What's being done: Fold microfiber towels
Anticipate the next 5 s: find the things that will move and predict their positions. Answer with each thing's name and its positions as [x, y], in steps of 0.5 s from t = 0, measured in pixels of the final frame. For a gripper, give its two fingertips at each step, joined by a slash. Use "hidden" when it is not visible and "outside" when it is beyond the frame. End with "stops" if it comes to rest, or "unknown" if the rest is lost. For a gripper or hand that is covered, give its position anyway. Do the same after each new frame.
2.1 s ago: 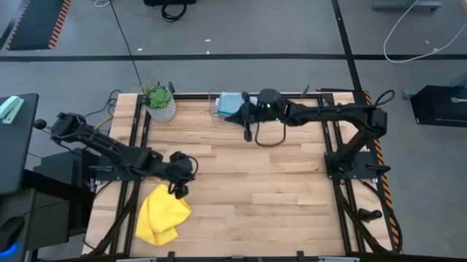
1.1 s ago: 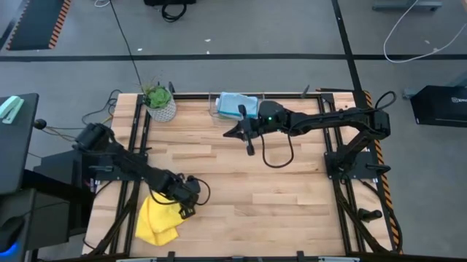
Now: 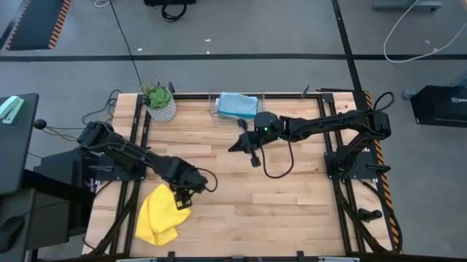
yellow microfiber towel: [162, 215] [169, 209] [176, 203] [187, 193] [219, 167] [216, 182] [223, 180] [222, 186] [222, 190] stops
robot's left gripper: [180, 188]/[182, 197] [166, 189]/[165, 199] [173, 192]/[172, 192] [191, 169]/[191, 169] [206, 158]/[206, 159] [212, 162]/[212, 162] [213, 169]/[213, 169] [213, 173]/[213, 173] [213, 178]/[213, 178] stops
robot's right gripper: [229, 151]/[228, 150] [229, 154]/[229, 153] [229, 154]/[229, 154] [243, 154]/[243, 154] [245, 161]/[243, 154] [243, 176]/[236, 165] [245, 177]/[238, 166] [246, 180]/[238, 168] stops

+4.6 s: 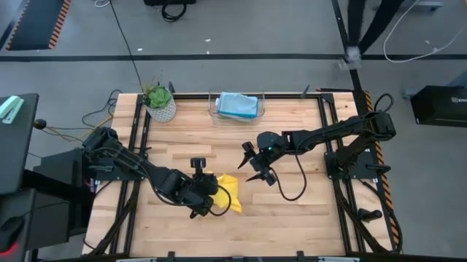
yellow microfiber towel: [222, 191] [222, 191] [222, 191] [222, 191] [223, 191] [226, 186] [232, 174] stops
robot's left gripper: [212, 179]/[212, 180] [215, 180]/[215, 181] [215, 180]/[215, 181] [216, 181]/[216, 182] [217, 180]/[217, 181] [215, 175]/[215, 177] [208, 168]/[208, 174] [206, 170]/[206, 171] [214, 168]/[215, 177] [216, 161]/[216, 162] [220, 149]/[221, 159]
robot's right gripper: [246, 181]/[238, 169] [247, 182]/[238, 170] [247, 182]/[238, 170] [244, 187]/[235, 176] [245, 194]/[236, 185] [240, 179]/[239, 178] [245, 161]/[245, 161] [246, 157]/[246, 157] [247, 164]/[247, 164] stops

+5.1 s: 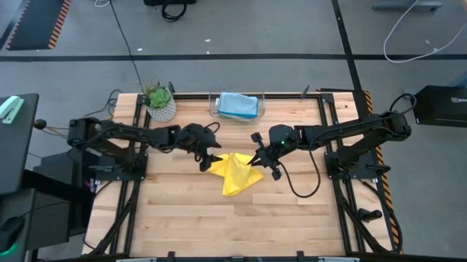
yellow microfiber towel: [236, 172] [236, 172] [236, 172] [236, 169] [237, 164] [243, 155] [248, 146] [251, 142] [251, 145] [249, 147] [234, 138]
robot's left gripper: [221, 148]/[222, 160] [232, 151]/[229, 162] [234, 154]/[232, 163] [233, 162]/[233, 163] [228, 147]/[228, 147] [223, 130]/[223, 131] [214, 118]/[214, 123] [217, 132]/[217, 132] [229, 115]/[230, 130] [236, 130]/[234, 139] [223, 122]/[223, 122]
robot's right gripper: [247, 166]/[247, 166] [246, 167]/[246, 166] [246, 167]/[246, 166] [247, 167]/[246, 167] [248, 153]/[248, 152] [256, 123]/[256, 123] [257, 116]/[257, 115] [257, 118]/[257, 118] [256, 128]/[256, 128] [256, 129]/[256, 129] [258, 125]/[258, 125]

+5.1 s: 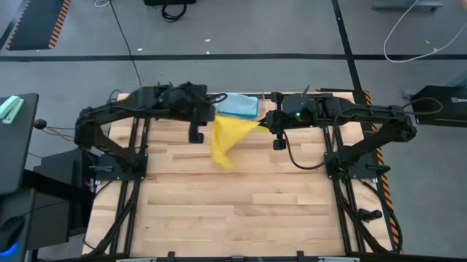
yellow microfiber towel: [231, 135] [219, 148] [228, 170] [231, 176] [233, 182] [250, 181] [257, 180] stops
robot's left gripper: [218, 118]/[218, 119] [211, 158]/[211, 158] [226, 202]/[226, 204] [216, 200]/[216, 210] [216, 189]/[216, 190] [206, 179]/[206, 179] [206, 182]/[206, 183] [200, 202]/[200, 202] [202, 192]/[202, 204] [211, 183]/[212, 190] [213, 185]/[213, 185]
robot's right gripper: [257, 124]/[257, 124] [251, 148]/[251, 147] [270, 193]/[269, 191] [275, 209]/[274, 201] [255, 187]/[256, 187] [267, 191]/[267, 191] [272, 176]/[272, 176] [262, 186]/[262, 186] [255, 185]/[255, 185] [249, 187]/[249, 187] [257, 219]/[258, 210]

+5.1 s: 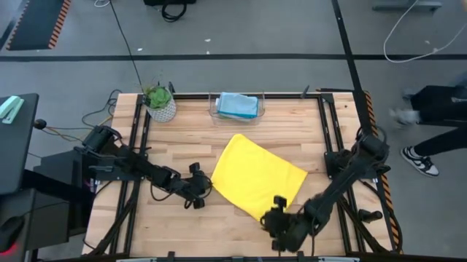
yellow microfiber towel: [258, 180] [258, 180] [254, 183] [251, 186] [248, 188] [249, 188] [247, 188] [235, 189] [231, 178] [233, 168] [235, 165]
robot's left gripper: [212, 184]/[213, 186] [212, 185]/[214, 193] [215, 187]/[215, 187] [199, 191]/[199, 194] [199, 203]/[200, 216] [204, 209]/[208, 222] [204, 204]/[204, 204] [185, 198]/[186, 198] [185, 154]/[185, 154] [195, 146]/[195, 147] [193, 138]/[197, 147]
robot's right gripper: [261, 227]/[262, 218] [272, 233]/[273, 226] [275, 225]/[275, 224] [280, 224]/[280, 224] [281, 226]/[281, 226] [280, 225]/[280, 225] [281, 225]/[281, 224] [284, 214]/[284, 214] [281, 158]/[281, 158] [276, 147]/[276, 146] [274, 144]/[279, 136]

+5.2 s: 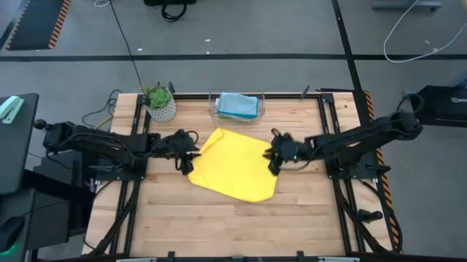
yellow microfiber towel: [235, 165] [239, 170] [244, 178] [243, 177] [237, 171] [234, 172] [236, 175] stops
robot's left gripper: [199, 150]/[201, 154] [201, 159]/[202, 160] [216, 159]/[217, 168] [224, 148]/[225, 157] [214, 145]/[214, 146] [205, 160]/[206, 160] [202, 160]/[202, 160] [192, 156]/[197, 162] [198, 183]/[196, 195] [195, 197]/[191, 208] [200, 199]/[200, 200]
robot's right gripper: [264, 155]/[266, 150] [254, 174]/[254, 174] [265, 203]/[265, 203] [264, 203]/[264, 202] [265, 202]/[265, 201] [276, 194]/[276, 194] [281, 188]/[281, 188] [276, 189]/[276, 189] [274, 191]/[275, 186] [272, 190]/[272, 185] [267, 197]/[267, 190]

